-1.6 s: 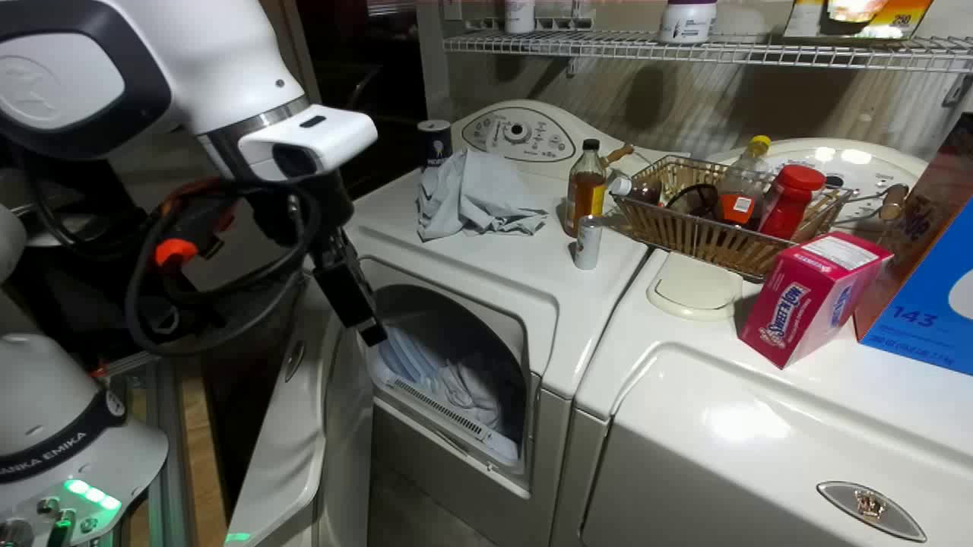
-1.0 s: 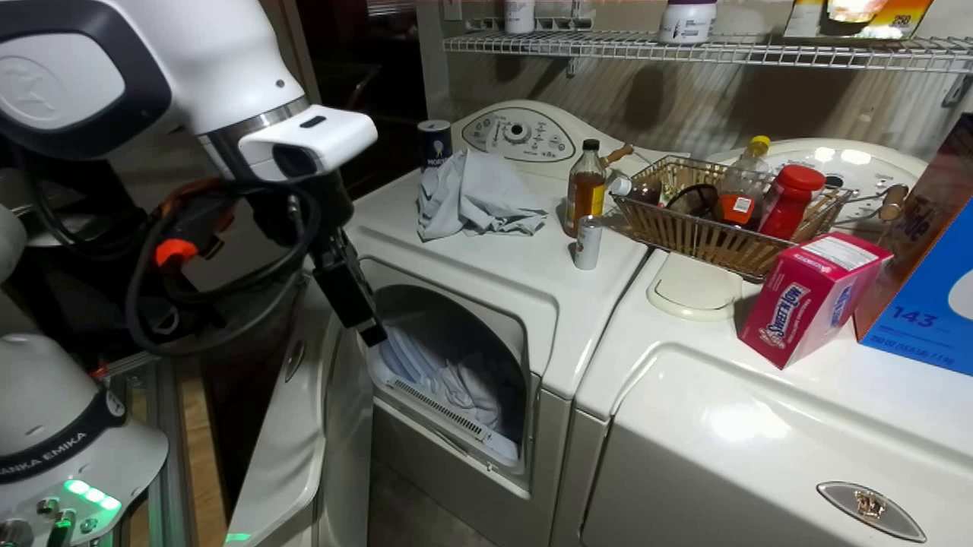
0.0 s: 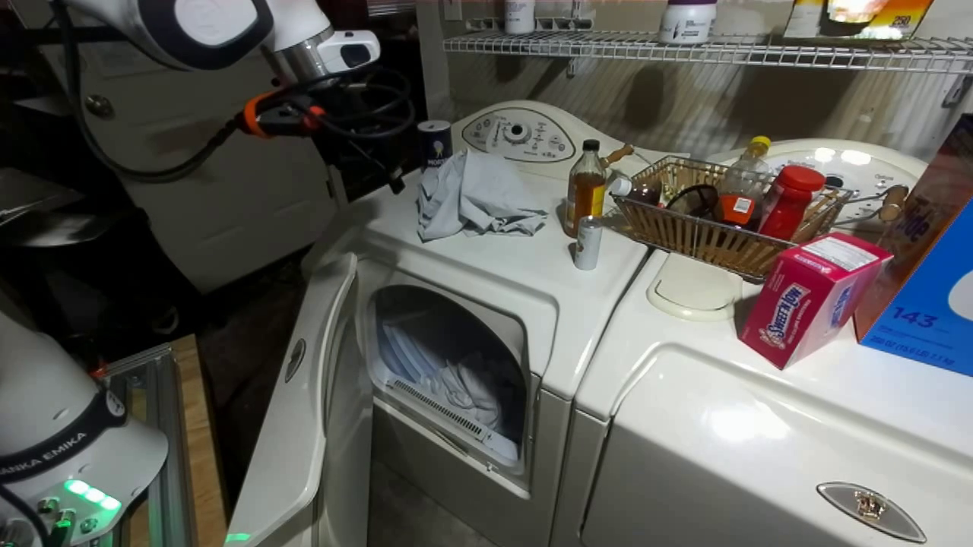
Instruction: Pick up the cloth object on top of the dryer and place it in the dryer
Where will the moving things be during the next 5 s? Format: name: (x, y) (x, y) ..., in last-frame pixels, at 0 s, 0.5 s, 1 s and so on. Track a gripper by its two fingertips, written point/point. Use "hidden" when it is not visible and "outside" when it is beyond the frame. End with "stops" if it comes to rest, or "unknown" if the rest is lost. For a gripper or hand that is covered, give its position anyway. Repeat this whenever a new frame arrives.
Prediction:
light grey cloth: (476, 198) (476, 198) (476, 198) (476, 198) (476, 198) (476, 198) (477, 198) (475, 200) (467, 203) (459, 206) (447, 235)
gripper: (400, 190)/(362, 186) (433, 171)/(388, 175) (435, 156)/(391, 162) (443, 163)/(399, 167) (466, 175)/(425, 179) (476, 190)/(437, 192) (478, 206)/(441, 208) (474, 210)/(451, 212) (463, 207)/(459, 207) (453, 197)/(449, 196) (419, 191)/(415, 189)

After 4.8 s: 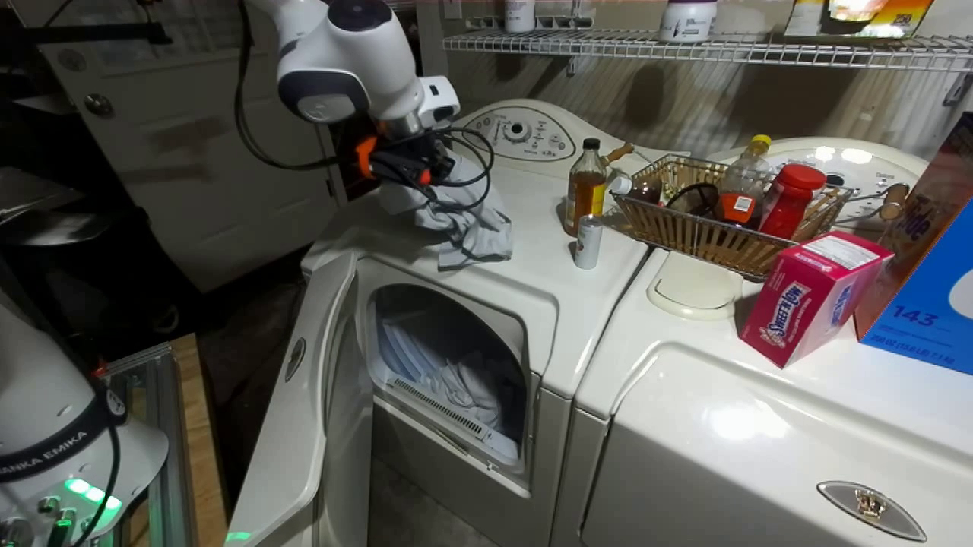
light grey cloth: (455, 208) (436, 274) (417, 340) (410, 370) (423, 387) (434, 401) (439, 408) (444, 415) hidden hidden hidden
gripper: (435, 190)/(431, 188) (407, 208)/(403, 206) (393, 295)/(391, 291) (401, 325)/(398, 322) (408, 335)/(406, 331) (429, 367)/(427, 364) (444, 373)/(442, 370) (443, 373)/(441, 370) (432, 375)/(430, 372) (447, 368)/(445, 365) (447, 346)/(445, 343)

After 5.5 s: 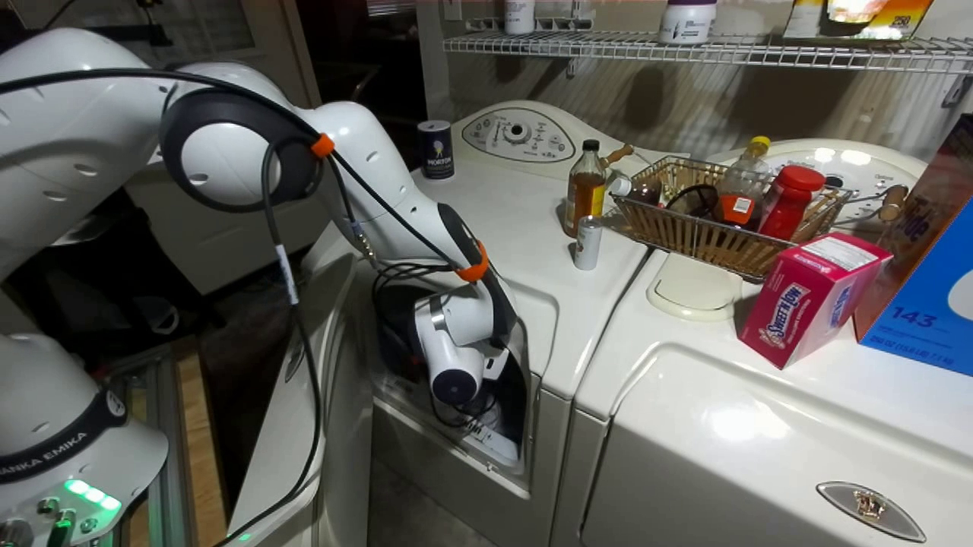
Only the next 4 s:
gripper: (467, 324)/(465, 321) (476, 301)/(475, 298) (480, 297)/(478, 292) (481, 320)/(469, 300) (486, 352)/(467, 324) (474, 373)/(453, 344) (470, 377)/(443, 348) (469, 332)/(434, 308) (460, 297)/(424, 279)

